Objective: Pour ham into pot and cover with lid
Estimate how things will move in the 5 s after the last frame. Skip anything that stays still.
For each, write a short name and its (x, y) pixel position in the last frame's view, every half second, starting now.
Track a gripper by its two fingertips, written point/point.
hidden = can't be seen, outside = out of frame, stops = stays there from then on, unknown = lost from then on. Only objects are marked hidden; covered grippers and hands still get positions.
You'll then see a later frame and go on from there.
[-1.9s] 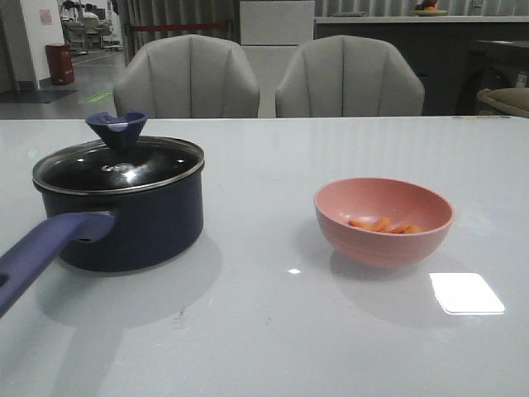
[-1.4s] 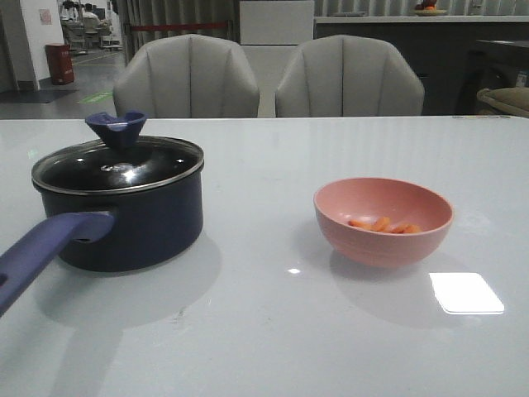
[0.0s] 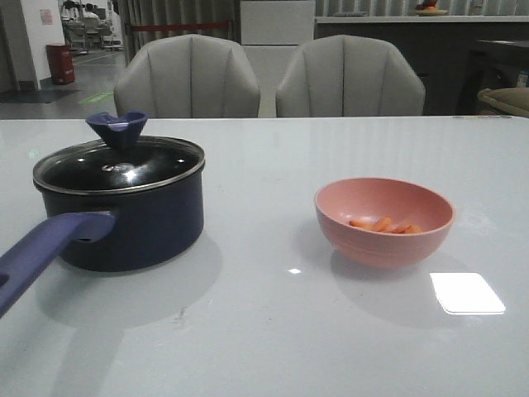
glass lid with blue knob: (118, 160) (118, 160) (118, 160) (118, 160) (93, 134) (50, 92) hidden hidden hidden hidden hidden
robot's left gripper: outside (64, 111)/(132, 95) (150, 131)/(209, 126) (157, 168)/(214, 167) (168, 169)/(210, 169) (90, 106)/(135, 107) outside outside outside/(2, 251) outside/(16, 79) outside

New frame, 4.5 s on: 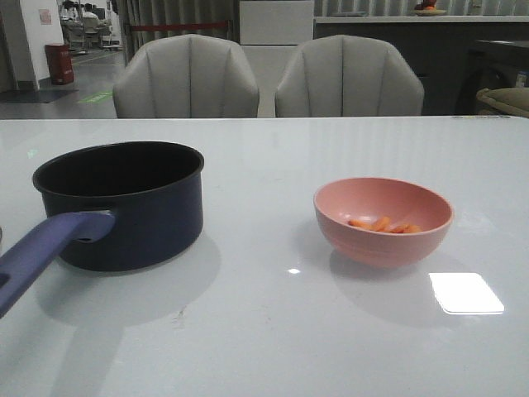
pink bowl: (384, 221) (384, 221) (384, 221) (384, 221) (384, 221) (384, 221) (382, 219) (364, 168) (246, 96) (172, 78) (113, 71)
orange ham pieces: (384, 227) (384, 227) (384, 227) (384, 227) (384, 227) (384, 227) (385, 225) (366, 175) (250, 111) (184, 112) (132, 112)
robot's left gripper: outside/(16, 79) outside outside stops
robot's right gripper: outside outside outside outside outside (456, 113)/(504, 119) (421, 183)/(450, 187) (412, 139)/(428, 142) (241, 32)/(257, 35) outside outside

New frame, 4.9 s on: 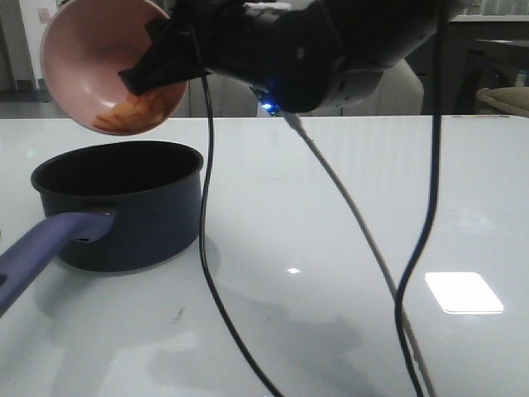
pink bowl: (114, 64) (108, 97) (102, 72) (252, 118) (371, 160) (379, 187) (388, 214) (391, 225) stops
robot's right gripper: outside (136, 4)/outside (166, 23)/(184, 25) (277, 22)/(292, 26) (416, 124)/(432, 126) (415, 179)/(432, 181) (422, 110)/(466, 111) outside outside stops

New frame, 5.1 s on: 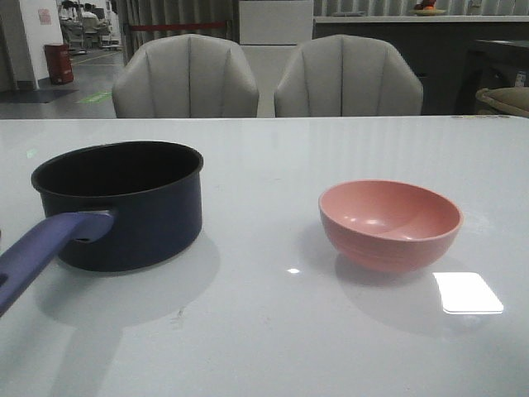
glass lid with blue knob: hidden hidden hidden hidden hidden hidden (7, 93) (127, 137) (118, 149) (114, 156) (115, 161)
robot's left gripper: outside outside outside outside outside outside (25, 111)/(68, 108) (168, 145)/(206, 145) (162, 155)/(200, 157) (162, 165)/(200, 167) (158, 176)/(206, 181)

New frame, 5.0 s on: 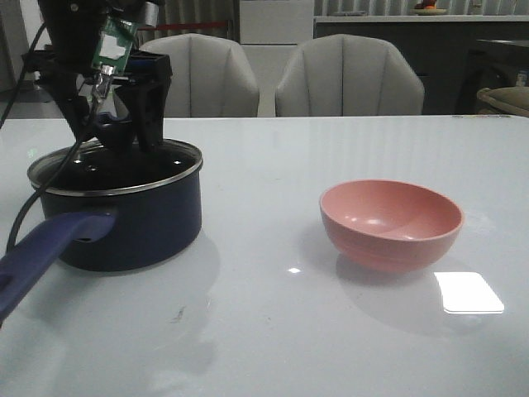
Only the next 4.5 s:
robot's left gripper: (158, 176)/(206, 181) (142, 94)/(193, 96) (18, 32)/(83, 33) outside outside stops

